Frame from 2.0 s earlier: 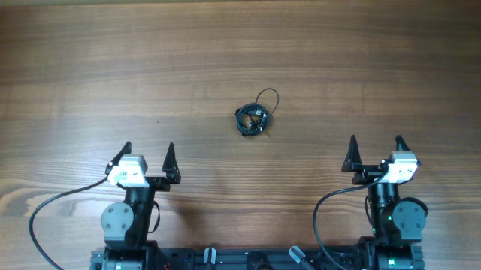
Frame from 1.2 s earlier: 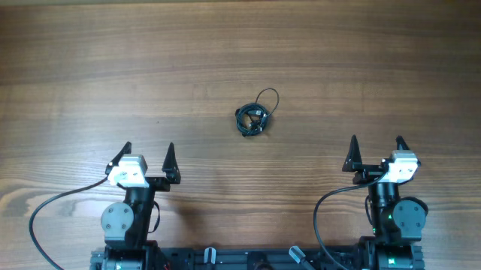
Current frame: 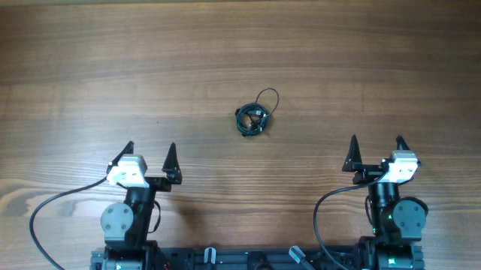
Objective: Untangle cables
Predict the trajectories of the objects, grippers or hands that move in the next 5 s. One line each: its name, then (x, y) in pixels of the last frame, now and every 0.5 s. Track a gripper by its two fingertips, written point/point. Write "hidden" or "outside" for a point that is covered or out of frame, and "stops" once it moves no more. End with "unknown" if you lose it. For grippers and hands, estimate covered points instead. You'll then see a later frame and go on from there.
tangled black cable bundle: (254, 118) (254, 118) (254, 118) (254, 118) (254, 118) (254, 118) (254, 118) (254, 118) (254, 118) (249, 122) (243, 153)
robot's left gripper: (133, 142)/(172, 143) (141, 140)/(177, 139) (154, 135)/(188, 135) (160, 136)/(193, 137) (151, 133)/(182, 127) (155, 146)/(185, 132) (179, 131)/(210, 120) (223, 112)/(245, 108) (236, 119)/(244, 119) (233, 113)/(234, 114) (222, 125)/(253, 143)

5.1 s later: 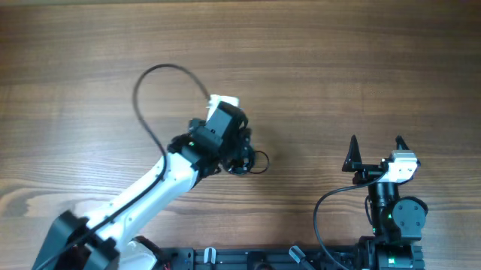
tangled black cable bundle: (242, 159) (242, 159) (242, 160) (237, 150) (239, 122) (235, 114) (250, 126) (261, 135) (253, 135) (245, 147) (250, 153)
robot's left gripper: (208, 127)/(244, 134) (203, 143)/(227, 139) (220, 153)/(232, 156) (221, 141)/(222, 141) (220, 124)/(221, 124) (226, 125)/(226, 125) (245, 138)/(245, 137) (261, 143)/(261, 143) (212, 119)/(213, 119) (224, 142)/(224, 142) (241, 148)/(241, 148)
robot's right gripper: (354, 137)/(395, 138) (354, 137)/(395, 138) (354, 137)/(395, 138) (352, 137)/(393, 138) (316, 163)/(318, 158) (295, 153)/(302, 150) (255, 143)/(258, 142) (263, 133)/(266, 135) (262, 141)/(274, 142) (273, 137)/(290, 127) (256, 163)/(261, 156)

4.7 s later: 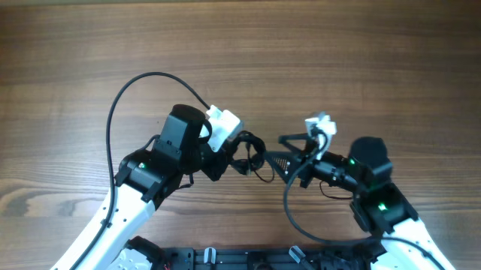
tangled black cable bundle: (248, 153) (252, 152) (256, 149) (253, 155) (246, 155) (244, 156) (245, 159) (242, 160) (243, 161) (244, 158) (228, 150)
robot's left gripper: (235, 147)/(235, 147) (239, 143)/(240, 143) (239, 127)/(253, 139) (254, 131)/(255, 131) (234, 122)/(234, 122) (215, 118)/(236, 123) (242, 140)/(243, 140) (190, 124)/(190, 124) (203, 130)/(223, 130) (237, 144)/(237, 144) (210, 134)/(210, 133)
robot's right gripper: (264, 155)/(278, 141) (258, 157)/(258, 156) (260, 152)/(261, 151) (258, 162)/(259, 162) (258, 163)/(260, 161) (260, 161)/(261, 160) (258, 168)/(258, 166) (258, 167)/(258, 165) (257, 167)/(258, 166) (258, 167)/(258, 166) (261, 156)/(264, 157)

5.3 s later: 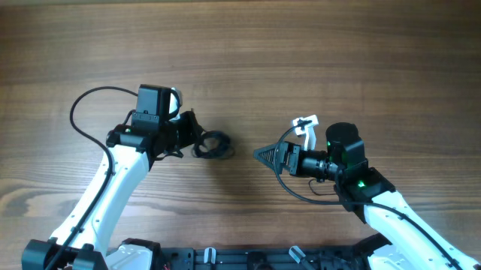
tangled black cable bundle: (213, 145) (233, 147) (244, 149) (240, 151) (244, 156) (247, 143) (250, 139) (254, 138) (255, 136) (247, 130) (228, 131)
robot's left gripper: (200, 130)/(200, 130) (232, 129)/(232, 129) (239, 133)/(239, 133) (203, 119)/(203, 118) (178, 137)/(199, 115) (203, 160)/(222, 139) (238, 173)/(251, 144) (240, 170)/(248, 133) (247, 167)/(251, 136) (240, 133)/(240, 132) (215, 122)/(215, 122)
robot's right gripper: (255, 153)/(271, 158) (254, 159)/(272, 148) (254, 157)/(255, 157) (256, 158)/(257, 158) (257, 161)/(257, 161) (261, 142)/(261, 142) (261, 138)/(261, 138) (260, 135)/(260, 135) (259, 129)/(259, 129) (259, 143)/(265, 148) (248, 141)/(264, 132)

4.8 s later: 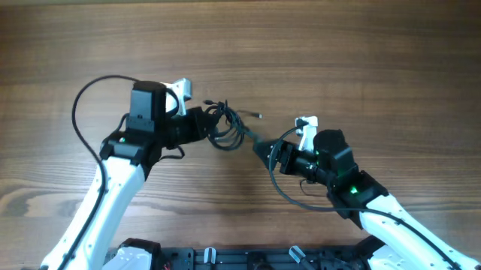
tangled black cable bundle: (227, 126) (230, 141) (237, 143) (247, 124) (241, 126) (231, 133) (220, 147) (219, 154) (220, 156) (225, 144) (217, 134)
robot's left gripper: (215, 120)/(215, 120) (225, 130)/(225, 130) (229, 128)/(238, 143) (214, 131)/(237, 117) (240, 125)/(240, 125) (214, 130)/(214, 130) (205, 147)/(206, 147) (206, 149)/(207, 149) (210, 152)/(211, 152) (227, 141)/(227, 141) (200, 128)/(200, 128)
robot's right gripper: (254, 146)/(273, 149) (246, 144)/(257, 135) (245, 133)/(246, 133) (256, 116)/(256, 116) (256, 120)/(258, 120) (252, 134)/(269, 125) (253, 153)/(270, 136) (228, 166)/(243, 148) (233, 151)/(234, 150) (255, 143)/(262, 141) (237, 147)/(258, 143)

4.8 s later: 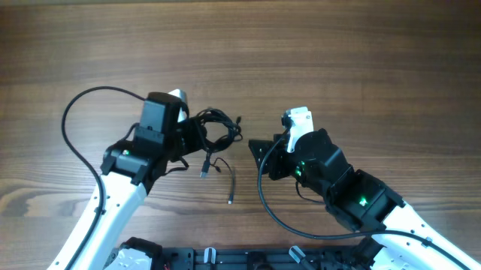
tangled black cable bundle: (217, 134) (217, 133) (217, 132) (219, 128) (223, 120) (216, 117) (210, 120) (211, 129) (207, 134) (204, 140) (203, 141)
robot's left gripper: (204, 131)/(205, 131) (205, 130)/(205, 130) (205, 130)/(206, 130) (213, 129)/(214, 129) (235, 119)/(236, 119) (207, 119)/(208, 119) (199, 114)/(199, 114) (194, 124)/(194, 123) (205, 132)/(205, 132) (192, 130)/(192, 130) (190, 130)/(190, 129)
robot's right gripper: (251, 143)/(274, 138) (228, 141)/(248, 137) (238, 129)/(260, 128) (237, 124)/(259, 124) (237, 125)/(255, 128) (287, 120)/(305, 129) (270, 126)/(291, 127) (219, 168)/(238, 149) (228, 131)/(231, 129) (233, 180)/(236, 177) (217, 151)/(246, 154)

